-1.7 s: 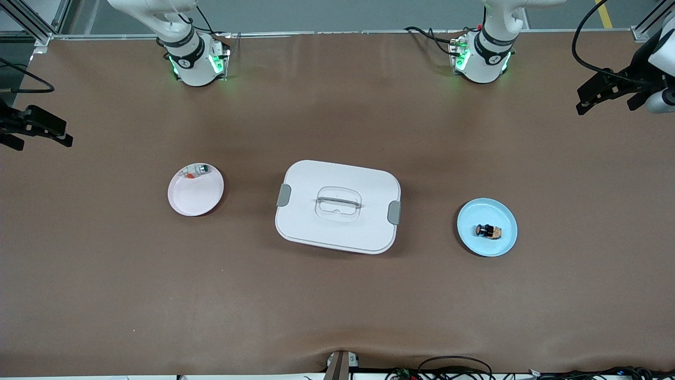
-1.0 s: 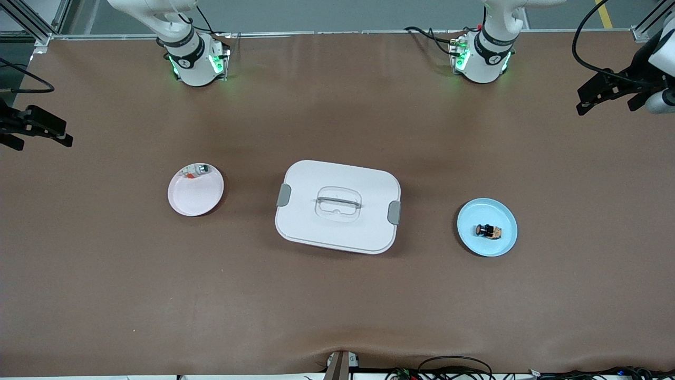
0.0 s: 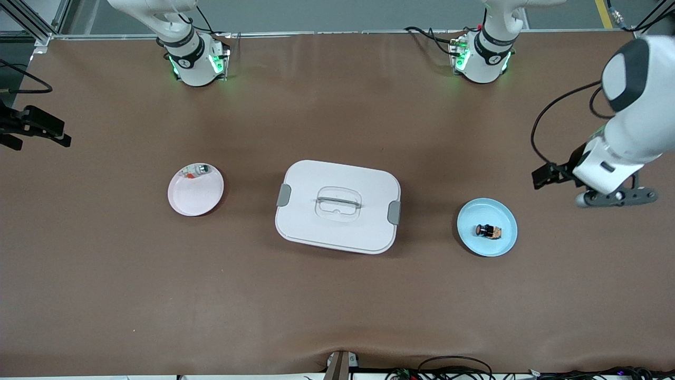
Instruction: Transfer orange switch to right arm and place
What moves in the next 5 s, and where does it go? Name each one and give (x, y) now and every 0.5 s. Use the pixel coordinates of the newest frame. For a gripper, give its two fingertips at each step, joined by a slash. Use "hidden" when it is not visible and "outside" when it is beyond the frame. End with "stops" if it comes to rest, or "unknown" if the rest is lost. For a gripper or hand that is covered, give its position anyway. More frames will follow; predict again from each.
orange and black switch: (488, 231) (488, 231) (488, 231) (488, 231) (488, 231) (488, 231) (499, 222) (485, 209) (439, 192) (391, 173) (355, 158)
robot's left gripper: (537, 185)/(576, 183) (504, 217)/(537, 216) (485, 225)/(515, 225) (477, 231)/(506, 232) (474, 232)/(501, 234) (478, 232)/(499, 234) (491, 223)/(514, 226) (475, 211)/(499, 211) (432, 201)/(454, 195) (377, 183)/(395, 167) (342, 166)/(356, 145)
robot's right gripper: (22, 146)/(68, 143) (24, 146)/(69, 143) (30, 146)/(73, 142) (30, 145)/(73, 144) (29, 145)/(72, 144) (28, 145)/(71, 144) (28, 145)/(71, 144) (26, 145)/(70, 144) (31, 154)/(74, 154) (49, 181)/(90, 182) (74, 182)/(109, 182)

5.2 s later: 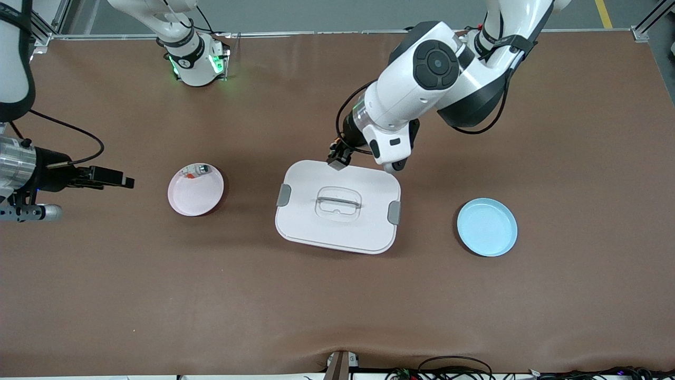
orange and black switch: (337, 151) (327, 144) (322, 141) (321, 141) (320, 141) (319, 141) (319, 141) (319, 141) (319, 141) (319, 142) (298, 157)
robot's left gripper: (330, 162)/(341, 138) (319, 161)/(325, 135) (316, 158)/(321, 133) (316, 162)/(321, 137) (314, 160)/(319, 135) (311, 160)/(316, 135) (311, 160)/(316, 135) (311, 160)/(317, 135) (312, 161)/(317, 136) (311, 165)/(319, 131) (338, 168)/(351, 136)
robot's right gripper: (103, 185)/(131, 184) (157, 176)/(168, 174) (228, 161)/(239, 153) (265, 157)/(279, 150) (285, 150)/(301, 142) (299, 148)/(317, 140) (307, 148)/(326, 140) (317, 147)/(333, 141) (325, 146)/(332, 143) (326, 146)/(333, 143) (306, 154)/(315, 149)

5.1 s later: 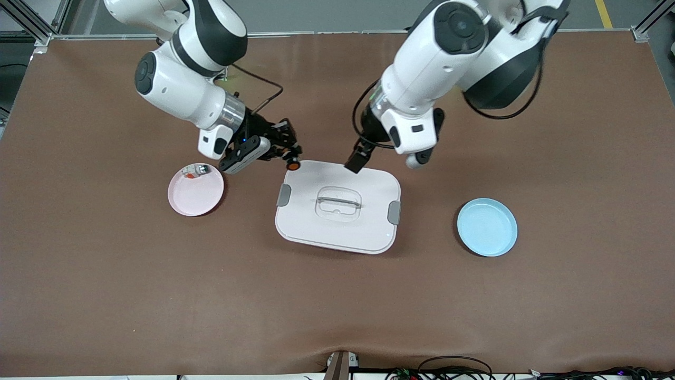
orange and black switch: (292, 160) (259, 169) (226, 178) (209, 184) (202, 187) (195, 190) stops
robot's left gripper: (349, 167)/(364, 136) (426, 170)/(453, 145) (494, 170)/(530, 150) (551, 162)/(593, 149) (570, 145)/(618, 138) (569, 129)/(616, 123) stops
robot's right gripper: (291, 158)/(301, 151) (231, 172)/(240, 162) (208, 186)/(213, 175) (206, 188)/(209, 178) (201, 192)/(204, 183) (189, 196)/(192, 188) (189, 199)/(192, 190) (188, 198)/(191, 190) (178, 208)/(187, 184) (155, 198)/(168, 172) (139, 182)/(166, 163)

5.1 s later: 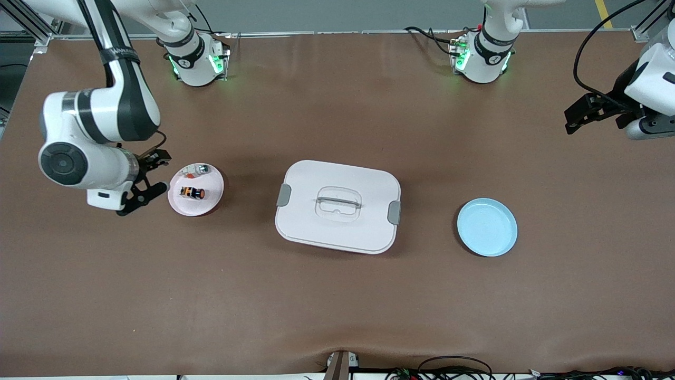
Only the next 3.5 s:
robot's right gripper: (135, 179)/(163, 162) (98, 172)/(134, 158) (70, 165)/(111, 157) (53, 157)/(97, 160) (48, 159)/(93, 161) (35, 153)/(80, 158) (30, 148)/(72, 153) (33, 144)/(75, 148)

